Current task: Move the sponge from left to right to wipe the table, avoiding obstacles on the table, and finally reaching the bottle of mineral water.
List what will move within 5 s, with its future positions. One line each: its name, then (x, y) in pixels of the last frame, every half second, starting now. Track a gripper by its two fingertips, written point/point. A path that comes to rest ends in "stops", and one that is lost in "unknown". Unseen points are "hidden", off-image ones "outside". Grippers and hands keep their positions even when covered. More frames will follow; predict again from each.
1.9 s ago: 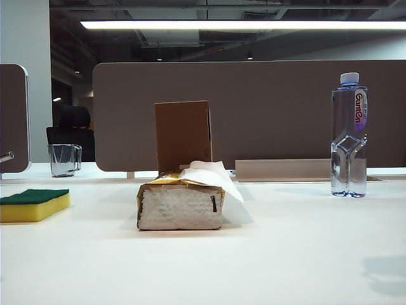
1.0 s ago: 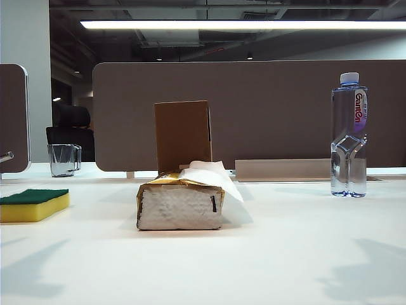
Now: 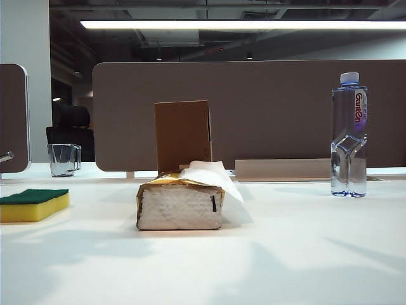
robot's left gripper: outside outside/(42, 38) outside/(38, 71) outside/(46, 130) outside/(41, 170) outside/(43, 187) outside/(42, 189) outside/(44, 194) (10, 214)/(54, 197) (22, 211)/(37, 205) (23, 211)/(26, 210)
robot's right gripper: outside outside outside outside outside/(396, 9) outside/(396, 9) outside/(397, 12) outside/(397, 12) outside/(400, 19) stops

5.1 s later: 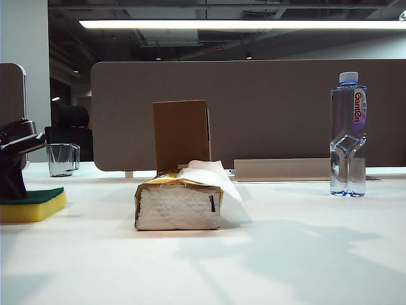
yellow and green sponge: (29, 205) (25, 206) (21, 209) (16, 213) (8, 222) (2, 228) (3, 235) (15, 249) (76, 251) (134, 249) (181, 250)
robot's left gripper: (23, 212)/(25, 211) (18, 217)/(20, 217) (14, 221)/(16, 220) (10, 225)/(12, 224) outside outside outside (0, 252)/(4, 251) (72, 256)/(75, 254) (133, 247)/(136, 245) (180, 248)/(183, 247)
robot's right gripper: outside/(400, 19) outside/(400, 19) outside/(400, 18) outside/(400, 1) outside outside outside outside outside outside outside

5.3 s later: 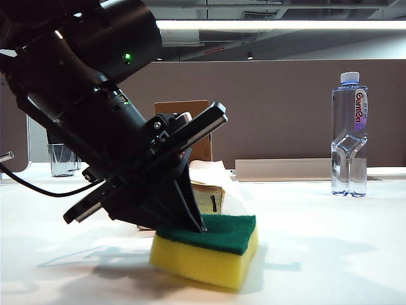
yellow and green sponge: (206, 251) (214, 256) (219, 257) stops
robot's left gripper: (202, 246)/(205, 244) (189, 258)/(218, 241) (182, 257)/(229, 229) (189, 157)/(229, 120) outside outside outside outside outside stops
robot's right gripper: outside outside outside outside outside outside (312, 4)/(387, 89) (236, 102)/(318, 165) (217, 152)/(298, 205) (193, 189)/(273, 238) (189, 224)/(267, 266)

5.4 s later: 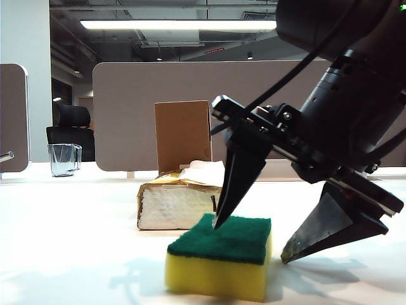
yellow and green sponge: (219, 257) (225, 258) (228, 257) (234, 253) (241, 251) (299, 248) (386, 243) hidden hidden hidden hidden
robot's right gripper: (211, 224)/(277, 259) (196, 226)/(252, 257) (219, 241)/(252, 258) (241, 252)/(243, 253) (253, 258)/(256, 259) (306, 255)/(308, 256) (397, 252)/(400, 253) outside outside outside outside

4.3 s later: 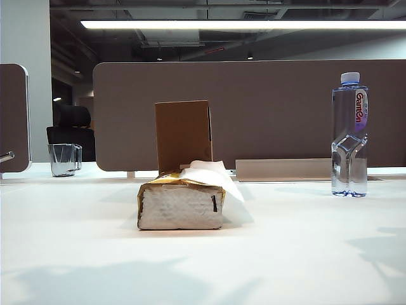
yellow and green sponge: hidden hidden (401, 207) (395, 201) (390, 198) (386, 197) (376, 197) (367, 197) stops
robot's right gripper: outside outside outside (399, 201)/(402, 201) (392, 201)/(394, 201) (383, 205)/(385, 205) (371, 201)/(392, 207) (363, 197)/(394, 206) (363, 175)/(394, 184) (365, 119)/(396, 128) (368, 80)/(397, 88)

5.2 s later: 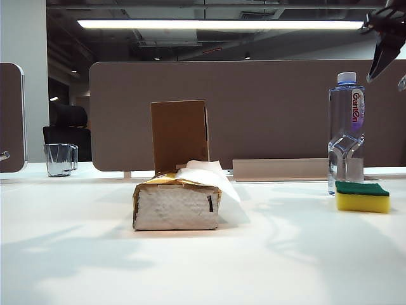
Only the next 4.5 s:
robot's right gripper: (369, 78)/(398, 87) (389, 11)/outside outside outside outside outside outside outside outside outside

